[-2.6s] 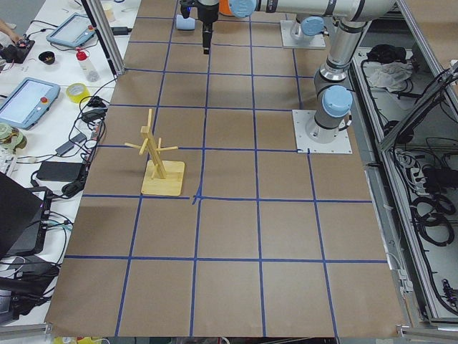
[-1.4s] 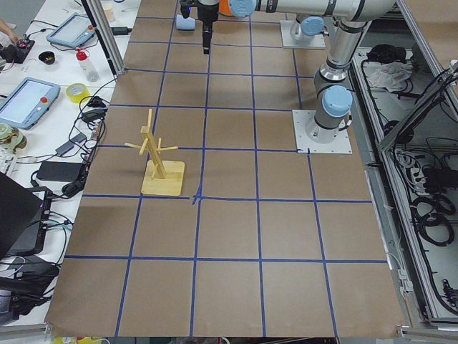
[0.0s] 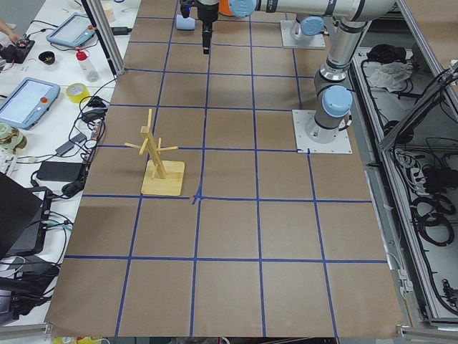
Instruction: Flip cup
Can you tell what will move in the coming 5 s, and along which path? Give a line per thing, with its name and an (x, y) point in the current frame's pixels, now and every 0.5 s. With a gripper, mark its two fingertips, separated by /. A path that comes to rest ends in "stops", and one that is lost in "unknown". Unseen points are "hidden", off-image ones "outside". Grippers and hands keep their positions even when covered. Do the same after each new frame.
light blue cup: (185, 23) (185, 23) (185, 23) (185, 23) (185, 23) (185, 23) (185, 23) (185, 23) (179, 26) (175, 32) (177, 52)
robot's right gripper: outside outside outside outside (193, 5)/outside (187, 18)/(188, 10) (185, 27)/(187, 19) (185, 29)/(186, 22) (183, 25)/(182, 18) (178, 38)/(171, 30) (186, 59)/(174, 53)

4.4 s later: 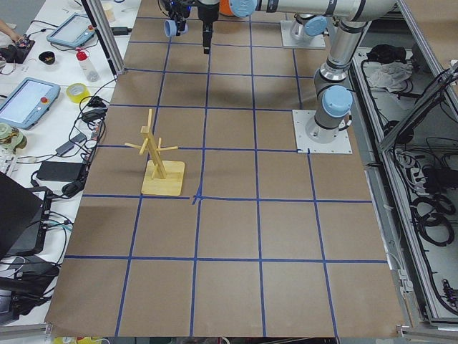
light blue cup: (175, 28) (175, 48) (184, 65) (190, 74) (194, 79) (195, 81) (196, 82) stops
robot's left gripper: (207, 54)/(207, 40) (206, 54)/(207, 40) (206, 54)/(207, 41) (207, 54)/(208, 41) (208, 54)/(209, 41) (210, 55)/(211, 42) (211, 56)/(212, 42) (210, 56)/(212, 42) (209, 58)/(211, 44) (207, 73)/(209, 56) (200, 82)/(202, 64)
robot's right gripper: (179, 35)/(173, 27) (183, 54)/(172, 47) (192, 69)/(179, 65) (199, 80)/(185, 77) (203, 83)/(189, 81) (204, 84)/(190, 83) (205, 85)/(191, 83) (205, 82)/(189, 80) (202, 65)/(186, 59) (205, 36)/(195, 27) (209, 2)/outside

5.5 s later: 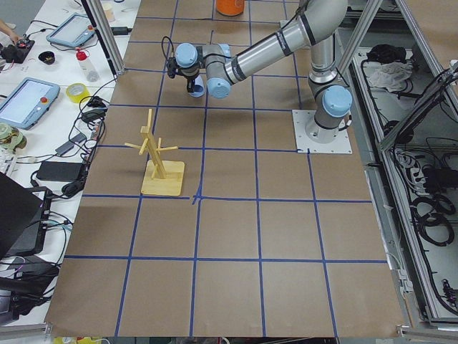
light blue cup: (196, 85) (196, 85) (196, 84) (195, 80) (193, 76) (191, 73) (185, 88) (178, 103) (172, 117) stops
robot's left gripper: (193, 88)/(194, 70) (194, 90)/(195, 72) (197, 90)/(197, 73) (197, 84)/(196, 68) (195, 73)/(195, 71) (191, 66)/(191, 65) (182, 87)/(182, 86) (176, 103)/(176, 103) (174, 110)/(175, 109) (173, 109)/(175, 102) (180, 84)/(183, 75)

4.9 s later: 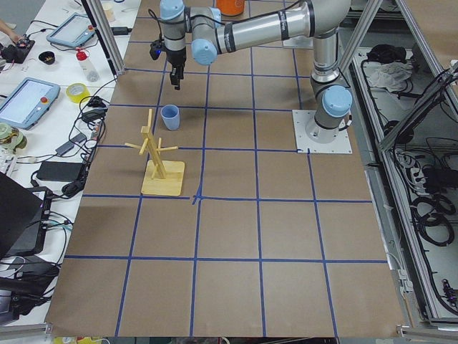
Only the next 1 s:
robot's left gripper: (178, 89)/(181, 80) (199, 58)/(202, 48) (206, 51)/(209, 41)

